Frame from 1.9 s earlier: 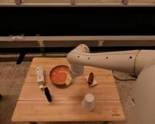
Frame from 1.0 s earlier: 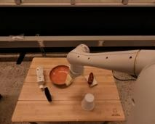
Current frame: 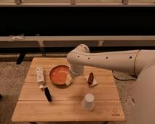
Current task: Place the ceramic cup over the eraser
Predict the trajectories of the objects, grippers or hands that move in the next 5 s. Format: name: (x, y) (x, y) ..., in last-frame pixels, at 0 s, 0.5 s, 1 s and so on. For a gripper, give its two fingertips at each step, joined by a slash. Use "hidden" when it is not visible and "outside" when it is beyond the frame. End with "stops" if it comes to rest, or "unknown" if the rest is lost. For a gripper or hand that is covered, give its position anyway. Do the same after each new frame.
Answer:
robot's right gripper: (67, 84)/(81, 75) (67, 84)/(81, 75) (71, 85)/(85, 76) (79, 95)/(94, 86) (80, 100)/(96, 91) (80, 102)/(96, 94) (81, 103)/(97, 96) (81, 103)/(97, 96) (81, 102)/(97, 95) (84, 100)/(93, 97) (88, 99)/(90, 98)

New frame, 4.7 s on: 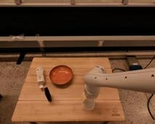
white ceramic cup: (89, 102) (85, 99) (82, 96) (78, 94) (71, 88) (65, 85) (59, 85) (52, 86) (48, 88) (49, 90) (49, 91)
robot's right gripper: (86, 100)/(92, 97) (88, 98)/(90, 97) (86, 95)/(88, 94) (77, 89)/(79, 88) (70, 85)/(72, 83) (64, 83)/(66, 80) (57, 81)/(59, 79) (50, 83)/(52, 81) (45, 85)/(47, 82) (46, 88)/(47, 85) (43, 94)/(50, 82)

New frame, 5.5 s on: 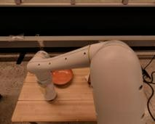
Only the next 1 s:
white ceramic cup: (50, 92) (53, 93) (54, 93)
robot's right gripper: (43, 96)/(51, 82) (45, 96)/(53, 83) (48, 91)/(57, 78)

